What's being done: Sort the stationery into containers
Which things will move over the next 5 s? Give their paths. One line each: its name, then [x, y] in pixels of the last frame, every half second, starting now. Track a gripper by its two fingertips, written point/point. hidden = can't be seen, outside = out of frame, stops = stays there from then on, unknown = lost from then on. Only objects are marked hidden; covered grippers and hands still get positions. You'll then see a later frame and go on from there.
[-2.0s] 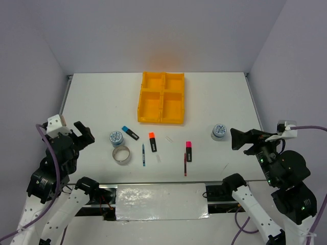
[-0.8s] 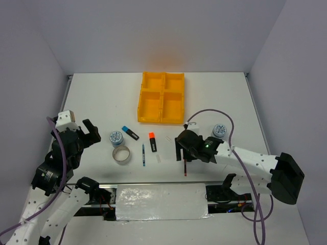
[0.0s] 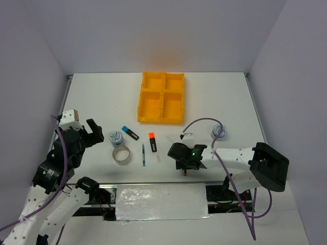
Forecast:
red pen: [185, 164] [185, 164] [186, 164] [194, 155] [206, 152] [208, 152] [207, 153] [204, 154] [192, 156] [173, 155] [171, 152]
clear pen cap: [169, 139] [169, 139] [169, 139] [169, 139] hidden hidden hidden hidden hidden hidden [168, 126]
robot's left gripper: [81, 131]/[100, 127] [81, 131]/[100, 127] [81, 131]/[101, 127] [133, 132]/[151, 131] [162, 134]/[176, 130] [162, 137]/[174, 132] [163, 140]/[172, 137] [166, 139]/[168, 138] [163, 130]/[164, 129] [160, 124]/[162, 124] [165, 124]/[166, 124]
robot's right gripper: [179, 165]/[189, 164] [185, 164]/[186, 164] [184, 163]/[185, 163] [194, 154]/[195, 154] [207, 152]/[208, 152] [208, 152]/[209, 152] [207, 153]/[208, 153] [207, 153]/[208, 153] [191, 157]/[192, 157] [172, 155]/[173, 155] [170, 152]/[170, 152]

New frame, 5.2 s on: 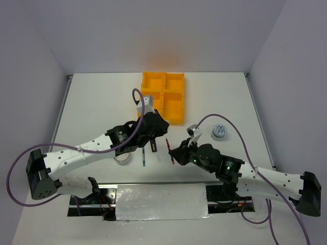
red pen: [170, 151] [171, 148] [171, 146] [171, 144] [171, 142] [171, 140] [169, 136] [168, 134] [168, 132] stops
clear pen cap: [168, 126] [168, 126] [169, 126] [169, 126] [169, 126] [169, 124] [168, 121] [167, 118] [165, 116] stops
robot's right gripper: [170, 151]/[170, 151] [170, 148]/[171, 148] [171, 146]/[172, 146] [172, 145]/[172, 145] [171, 143]/[172, 143] [171, 140]/[171, 140] [169, 136]/[169, 135] [168, 133]/[168, 133] [168, 132]/[168, 131] [167, 131]/[167, 130] [164, 133]/[167, 130]

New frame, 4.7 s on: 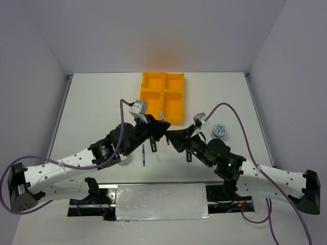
red pen: [165, 131] [166, 134] [166, 137] [168, 136] [170, 136] [171, 137] [170, 139] [169, 140] [169, 139] [170, 139] [170, 135]
clear pen cap: [161, 115] [164, 119] [166, 122] [169, 121] [171, 121] [171, 122] [169, 124] [169, 125] [168, 125] [169, 124] hidden
robot's left gripper: [167, 123]/[169, 123] [169, 126]/[171, 128] [171, 130]/[173, 131] [172, 128]/[174, 130] [168, 125]/[178, 133] [160, 121]/[174, 130] [160, 115]/[172, 123] [164, 116]/[173, 123] [168, 120]/[172, 123] [170, 121]/[172, 123] [170, 119]/[172, 120]
robot's right gripper: [166, 131]/[167, 130] [162, 135]/[166, 131] [159, 138]/[160, 137] [160, 137]/[161, 136] [163, 136]/[164, 135] [164, 137]/[165, 136] [163, 140]/[164, 139] [162, 142]/[163, 141] [162, 141]/[163, 140] [163, 141]/[164, 140] [164, 136]/[165, 135]

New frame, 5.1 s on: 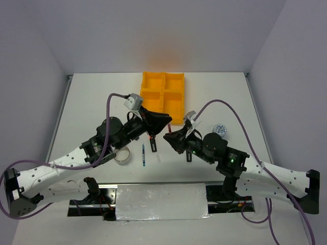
red pen: [170, 134] [169, 132] [166, 131] [166, 109] [167, 98] [172, 101] [172, 106] [171, 110] stops
clear pen cap: hidden hidden [162, 117] [164, 97] [165, 87] hidden hidden [170, 104] stops
robot's left gripper: [170, 118]/[172, 119] [169, 115]/[171, 117] [163, 123]/[171, 127] [122, 116]/[140, 115] [91, 134]/[110, 135] [86, 140]/[103, 142] [88, 140]/[105, 142] [95, 139]/[114, 141] [127, 150]/[145, 152] [137, 153]/[152, 153] [139, 155]/[152, 155]
robot's right gripper: [164, 134]/[165, 133] [164, 131]/[165, 130] [158, 135]/[159, 133] [159, 121]/[160, 121] [162, 93]/[163, 92] [170, 103]/[171, 103] [170, 106]/[173, 106] [169, 88]/[177, 86] [178, 123]/[194, 121] [185, 141]/[201, 137] [185, 145]/[201, 141]

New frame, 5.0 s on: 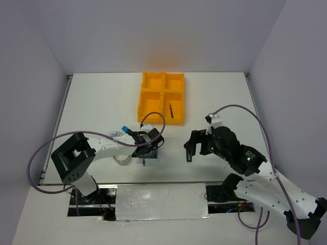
blue pen: [144, 155] [144, 155] [142, 157] [133, 146] [120, 145] [117, 146] [118, 146] [118, 146] [131, 148] [142, 150] [150, 152]
clear pen cap: [158, 159] [158, 159] [158, 159] [158, 159] hidden hidden hidden hidden hidden hidden [158, 125]
robot's left gripper: [139, 155]/[152, 155] [140, 156]/[148, 155] [141, 157]/[143, 157] [132, 145]/[134, 145] [117, 143]/[119, 144] [116, 146]/[118, 146] [118, 146]/[119, 147] [118, 146]/[119, 147] [132, 149]/[133, 149] [147, 154]/[148, 155] [150, 153]/[151, 153]
robot's right gripper: [185, 145]/[201, 141] [184, 146]/[199, 142] [183, 147]/[198, 142] [170, 156]/[185, 151] [151, 161]/[164, 155] [152, 160]/[161, 155] [156, 159]/[161, 156] [158, 158]/[159, 157] [158, 143]/[159, 143] [168, 121]/[168, 121] [159, 124]/[159, 124]

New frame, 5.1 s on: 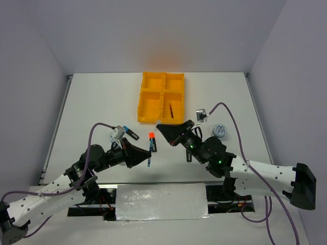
blue pen: [150, 153] [151, 153] [151, 153] [150, 152] [150, 151] [150, 149] [149, 149] [149, 145] stops
clear pen cap: [157, 125] [155, 128] [154, 131] [153, 132] [152, 133] [151, 133] [150, 133] [149, 130] [150, 129] stops
robot's left gripper: [150, 153]/[151, 154] [151, 154]/[151, 155] [150, 153]/[151, 154] [151, 154]/[151, 155] [150, 152]/[151, 153] [150, 150]/[151, 151] [148, 148]/[149, 149] [149, 147]/[149, 148] [150, 144]/[151, 145] [151, 146]/[152, 148] [154, 149]/[155, 151]
robot's right gripper: [158, 124]/[159, 124] [155, 126]/[156, 126] [155, 130]/[155, 130] [154, 131]/[154, 131] [153, 132]/[154, 132] [152, 132]/[153, 132] [152, 132]/[152, 132] [148, 135]/[149, 134] [146, 141]/[148, 139] stops

